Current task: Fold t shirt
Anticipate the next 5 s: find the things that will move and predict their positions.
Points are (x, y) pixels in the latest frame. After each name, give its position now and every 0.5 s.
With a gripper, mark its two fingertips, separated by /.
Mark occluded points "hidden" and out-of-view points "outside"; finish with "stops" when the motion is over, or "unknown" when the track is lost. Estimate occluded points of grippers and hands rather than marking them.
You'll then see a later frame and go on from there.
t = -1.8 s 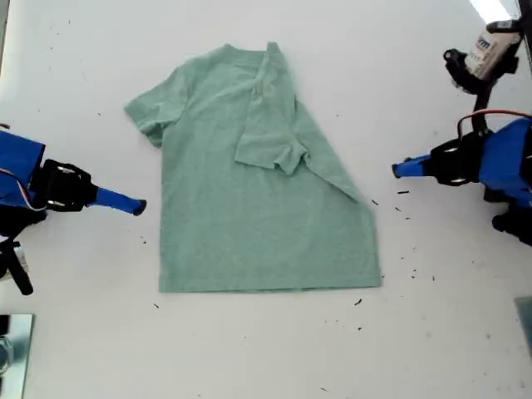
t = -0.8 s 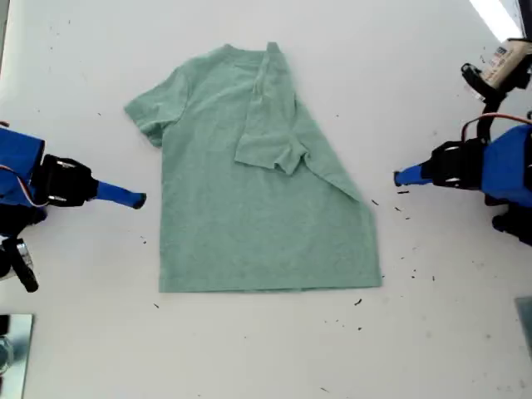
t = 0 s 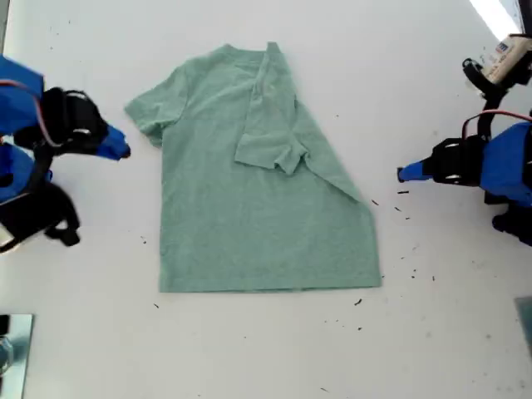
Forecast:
green t-shirt: (251, 184) (251, 184) (251, 184) (252, 185) (256, 188) (259, 191) (263, 194) stops
robot's left gripper: (130, 153)/(130, 153) (123, 86)/(143, 80) (136, 99)/(164, 91) (138, 122)/(159, 116) (162, 74)/(162, 74) (242, 110)/(242, 110) (275, 119)/(290, 120) (163, 151)/(163, 151) (142, 190)/(142, 190) stops
robot's right gripper: (406, 176)/(404, 175) (406, 176)/(404, 175) (406, 176)/(404, 175) (406, 178)/(404, 178) (406, 178)/(404, 178) (406, 179)/(404, 178) (406, 179)/(404, 179) (406, 179)/(404, 179) (424, 177)/(421, 177) (384, 168)/(357, 181) (405, 200)/(365, 214)

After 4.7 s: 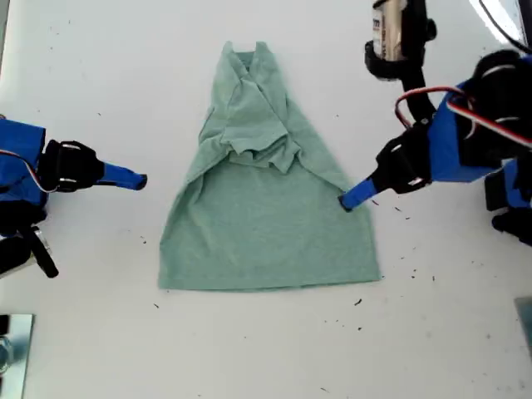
green t-shirt: (263, 194) (263, 194) (274, 196) (285, 198) (287, 202) (277, 198) (277, 198) (277, 198) (277, 198) (277, 198) (266, 198)
robot's left gripper: (142, 189)/(142, 189) (142, 189)/(142, 189) (142, 189)/(142, 189) (142, 189)/(142, 189) (142, 189)/(142, 189) (142, 189)/(142, 189) (143, 188)/(143, 188) (131, 182)/(131, 182) (153, 218)/(157, 218) (181, 236)/(212, 243) (190, 251)/(191, 252)
robot's right gripper: (391, 174)/(352, 190) (394, 221)/(359, 231) (390, 231)/(383, 232) (403, 218)/(403, 218) (362, 219)/(362, 219) (312, 241)/(289, 253) (403, 181)/(397, 182) (420, 188)/(419, 189) (416, 186)/(414, 186) stops

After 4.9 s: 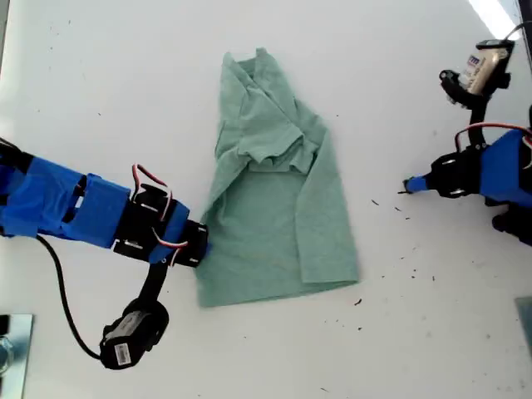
green t-shirt: (273, 198) (249, 197) (267, 190) (267, 187) (267, 187) (267, 187) (267, 187) (267, 187) (265, 197) (263, 213) (251, 244)
robot's left gripper: (193, 252)/(203, 254) (170, 232)/(171, 232) (261, 246)/(261, 246) (269, 231)/(291, 237) (148, 188)/(149, 188) (132, 205)/(132, 205) (210, 262)/(227, 271) (223, 263)/(249, 278) (230, 261)/(236, 264) (230, 294)/(230, 294) (232, 331)/(232, 332)
robot's right gripper: (414, 184)/(412, 185) (414, 184)/(412, 185) (414, 184)/(412, 185) (413, 186)/(412, 186) (413, 186)/(412, 186) (423, 190)/(421, 191) (330, 227)/(307, 244) (318, 243)/(289, 261) (311, 266)/(299, 274) (308, 294)/(307, 296) (286, 291)/(286, 293)

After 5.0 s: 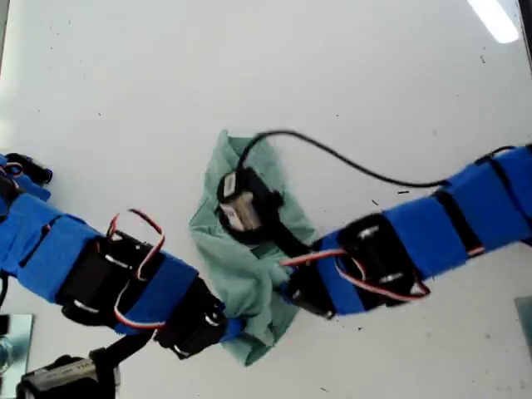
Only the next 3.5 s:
green t-shirt: (251, 244) (250, 196) (250, 192) (250, 192) (250, 192) (250, 192) (261, 171) (280, 128)
robot's left gripper: (232, 331)/(232, 332) (245, 214)/(263, 223) (154, 121)/(168, 113) (133, 196)/(133, 196) (138, 204)/(138, 204) (138, 202)/(138, 202) (138, 202)/(139, 202) (137, 214)/(142, 215)
robot's right gripper: (286, 291)/(286, 293) (275, 158)/(253, 173) (392, 77)/(368, 75) (396, 170)/(393, 172) (349, 281)/(348, 283) (278, 246)/(277, 249) (284, 117)/(282, 119) (356, 78)/(354, 80)

